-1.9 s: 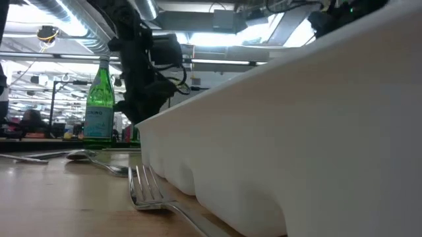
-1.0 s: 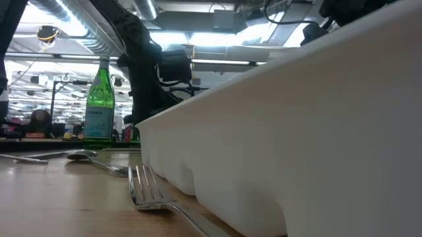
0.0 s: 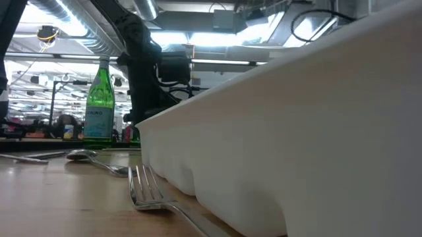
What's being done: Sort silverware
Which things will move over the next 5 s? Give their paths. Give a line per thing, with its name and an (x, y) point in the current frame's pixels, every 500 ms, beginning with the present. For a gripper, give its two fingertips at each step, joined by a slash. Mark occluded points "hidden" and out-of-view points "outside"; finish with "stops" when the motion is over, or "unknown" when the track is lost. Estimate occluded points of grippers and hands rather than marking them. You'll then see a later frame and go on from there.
silver table knife: (146, 152) (146, 152) (149, 147) (168, 127) (185, 109) hidden hidden hidden hidden hidden hidden
robot's left gripper: (146, 159)/(147, 159) (153, 154)/(154, 154) (164, 147)/(165, 147) (187, 123)/(189, 123) (206, 106)/(208, 105) (246, 74)/(248, 72) (264, 91)/(267, 87) (265, 133)/(268, 130) (265, 133)/(268, 130) (263, 119)/(273, 108) (230, 87)/(238, 79)
robot's right gripper: (308, 102)/(307, 110) (320, 118)/(319, 126) (321, 120)/(320, 129) (321, 120)/(320, 129) (312, 68)/(307, 80) (331, 58)/(323, 70) (341, 61)/(332, 72) (358, 45)/(345, 58) (359, 46)/(346, 58) (356, 49)/(344, 61) (352, 51)/(342, 62)

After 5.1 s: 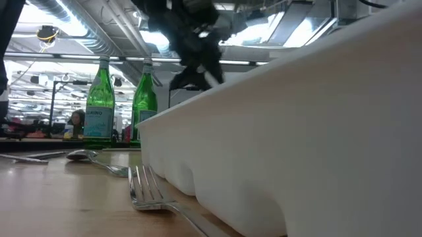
robot's left gripper: (217, 95)/(225, 88) (160, 119)/(166, 118) (132, 137)/(138, 138) (134, 145)/(140, 146) (130, 146)/(136, 148) (123, 146)/(129, 148) (118, 143)/(123, 146) (120, 143)/(125, 146) (126, 145)/(131, 147) stops

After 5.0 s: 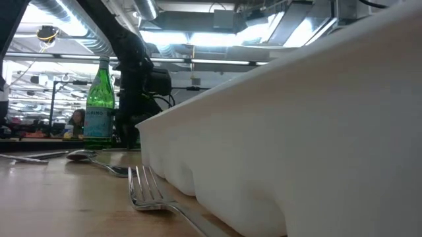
silver table knife: (140, 149) (140, 149) (140, 149) (140, 149) (140, 149) (140, 150) (141, 150) (142, 150) (151, 151) (160, 153) (155, 155)
robot's left gripper: (126, 146)/(131, 148) (139, 143)/(144, 145) (135, 143)/(143, 144) (125, 146)/(135, 147) (149, 144)/(159, 143) (166, 138)/(174, 136) (163, 144)/(171, 142) (164, 149)/(173, 147) (183, 154)/(192, 150) (192, 158)/(202, 152) (148, 152)/(159, 149)

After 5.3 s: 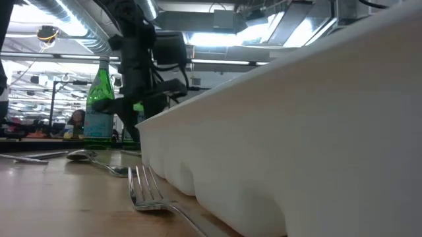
silver table knife: (148, 156) (148, 156) (148, 156) (147, 156) (142, 156) (137, 157) hidden hidden hidden hidden hidden
robot's left gripper: (138, 143)/(151, 140) (138, 142)/(151, 140) (135, 147)/(148, 145) (131, 156)/(143, 156) (130, 156)/(132, 156) (132, 155)/(134, 155) (150, 144)/(152, 144) (190, 117)/(192, 116) (235, 82)/(236, 80) (243, 77)/(245, 74) (250, 122)/(252, 120)

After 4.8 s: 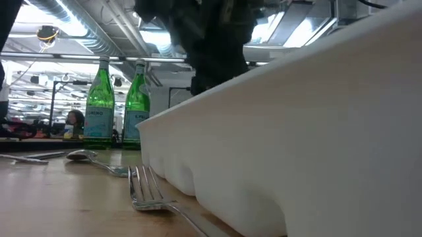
silver table knife: (53, 155) (53, 155) (53, 155) (53, 155) (53, 155) (54, 155) (55, 155) (59, 155) (65, 155) (71, 155) (67, 155)
robot's left gripper: (253, 98)/(254, 96) (246, 128)/(249, 125) (227, 118)/(235, 109) (151, 92)/(157, 86) (43, 100)/(43, 101) (21, 141)/(21, 145) (23, 155)/(25, 159) (46, 157)/(51, 160) (69, 158)/(76, 160) (89, 158)/(97, 159) (109, 145)/(115, 145)

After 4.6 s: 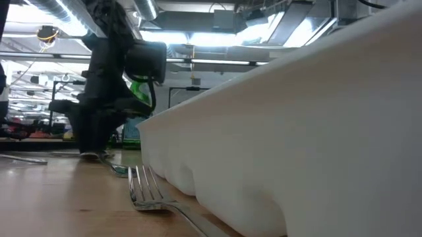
silver table knife: (73, 155) (66, 154) (60, 154) (56, 154) (57, 154) (57, 155) (61, 154) (77, 142) (119, 117) (179, 95) (239, 74)
robot's left gripper: (91, 158)/(99, 158) (103, 142)/(107, 142) (50, 148)/(51, 150) (43, 153)/(42, 155) (62, 151)/(62, 153) (60, 158)/(60, 160) (61, 159)/(61, 160) (86, 147)/(86, 147) (173, 97)/(173, 96) (235, 39)/(235, 37) (234, 82)/(235, 79)

